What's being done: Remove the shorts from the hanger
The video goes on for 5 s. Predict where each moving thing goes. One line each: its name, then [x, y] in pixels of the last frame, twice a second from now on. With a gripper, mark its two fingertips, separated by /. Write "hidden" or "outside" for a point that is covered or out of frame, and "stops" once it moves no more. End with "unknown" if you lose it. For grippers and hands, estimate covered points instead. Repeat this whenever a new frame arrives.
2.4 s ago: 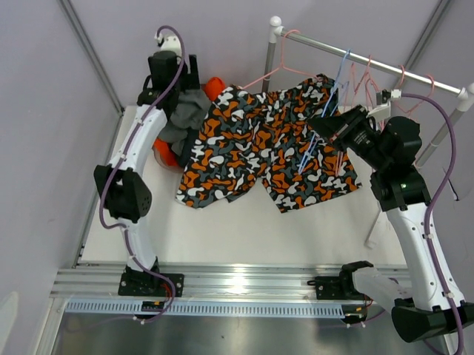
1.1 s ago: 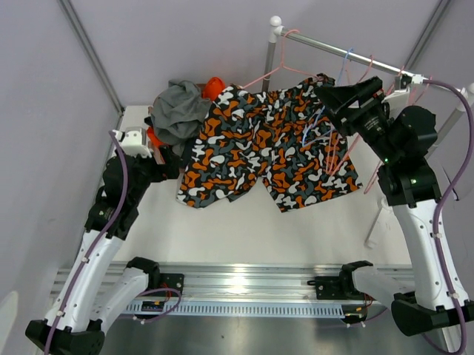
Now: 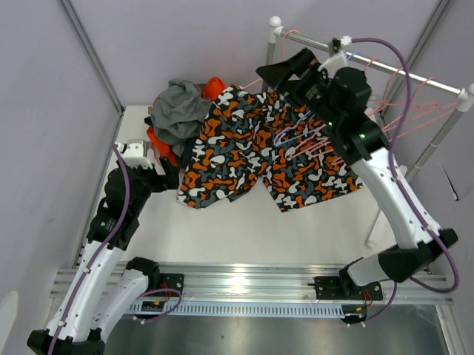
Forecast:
orange camouflage shorts: [267, 146] [267, 146] [269, 144] [283, 138] [288, 145] [283, 156] [276, 162] [280, 185] [297, 188] [292, 188] [280, 209]
pink wire hanger: [281, 75] [281, 75] [282, 74] [295, 73] [312, 83] [322, 89] [328, 92] [321, 99] [315, 95] [283, 89] [314, 84]
blue wire hanger: [333, 111] [334, 104] [331, 100] [334, 103] [348, 112] [355, 116] [358, 118] [358, 124] [364, 126] [377, 117] [380, 118]
pink wire hanger: [347, 118] [352, 116] [355, 112] [357, 110] [365, 116] [370, 120] [373, 122] [375, 124] [377, 124] [381, 120] [385, 120]
pink wire hanger: [367, 121] [371, 121] [374, 121] [379, 121] [380, 121] [379, 123] [379, 124] [381, 124] [381, 124] [384, 121] [388, 123]
pink wire hanger: [397, 126] [398, 126] [398, 126] [401, 128] [402, 130] [401, 130] [401, 130] [401, 129] [403, 129] [403, 129] [406, 132]
robot's left gripper: [151, 167]/[178, 167] [155, 168]/[182, 168] [158, 168]/[184, 169] [167, 167]/[192, 172] [215, 157]/[231, 178] [246, 155]/[256, 169] [240, 180]/[240, 180] [232, 220]/[232, 220] [252, 214]/[252, 214] [251, 167]/[251, 167] [232, 198]/[232, 198]
robot's right gripper: [259, 70]/[275, 83] [243, 75]/[262, 88] [246, 76]/[256, 83] [259, 88]/[259, 88] [275, 93]/[275, 94] [279, 102]/[279, 102] [285, 104]/[285, 104] [283, 103]/[283, 104] [282, 90]/[282, 91] [246, 91]/[246, 92] [278, 80]/[278, 80]

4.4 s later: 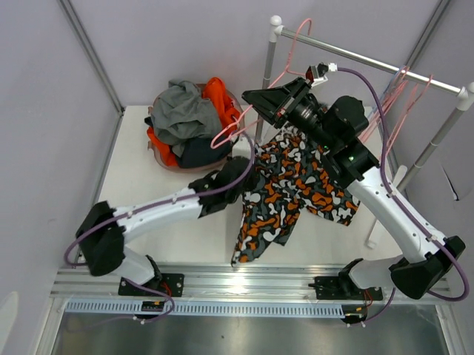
orange camouflage shorts: [293, 186] [283, 203] [276, 216] [274, 222] [268, 223] [242, 212] [192, 166] [167, 106] [183, 100] [189, 110] [187, 110]
pink wire hanger: [280, 90] [312, 83] [317, 92] [320, 102] [323, 103] [323, 90] [325, 96] stops
blue wire hanger: [376, 117] [379, 118] [384, 120] [388, 121] [394, 122] [383, 116] [374, 118] [366, 113] [365, 115] [368, 116] [371, 115]
pink wire hanger: [381, 120] [384, 120] [388, 122] [391, 125] [398, 127] [389, 124] [381, 121] stops
pink wire hanger: [384, 121] [388, 123] [392, 125] [396, 128] [402, 129] [393, 126] [385, 121] stops
pink wire hanger: [402, 129] [406, 132] [408, 132] [410, 133] [413, 133] [409, 132] [402, 127] [403, 121] [404, 125] stops
robot's left gripper: [252, 169]/[252, 169] [233, 198]/[233, 198] [222, 212]/[222, 212] [224, 216]/[224, 216] [222, 218]/[222, 218] [203, 168]/[203, 168] [158, 73]/[158, 73] outside outside [179, 76]/[203, 69] [128, 65]/[160, 57]
robot's right gripper: [245, 93]/[245, 93] [275, 79]/[275, 80] [282, 89]/[282, 90] [287, 92]/[287, 92] [289, 98]/[289, 104] [293, 96]/[294, 114] [302, 124]/[302, 136] [293, 150]/[300, 162] [284, 159]/[293, 171] [288, 161]/[296, 172] [294, 160]/[303, 168]

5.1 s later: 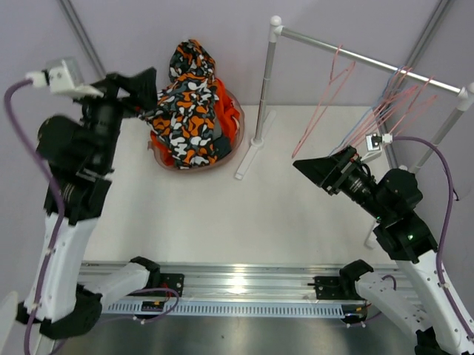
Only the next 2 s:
blue wire hanger: [372, 115] [374, 123] [375, 124] [379, 124] [381, 122]
pink wire hanger: [379, 118] [379, 126] [380, 126] [386, 127] [385, 126]
pink wire hanger: [384, 120] [382, 126] [385, 127] [389, 129] [390, 127]
pink wire hanger: [401, 126] [401, 131] [404, 133] [409, 133] [412, 133]
robot's left gripper: [124, 74]/[156, 68] [140, 175]/[169, 176] [141, 191]/[169, 191] stops
robot's right gripper: [294, 161]/[303, 168] [311, 191]/[328, 188] [332, 196]/[354, 199] [340, 189]/[364, 193] [355, 190]/[377, 197]

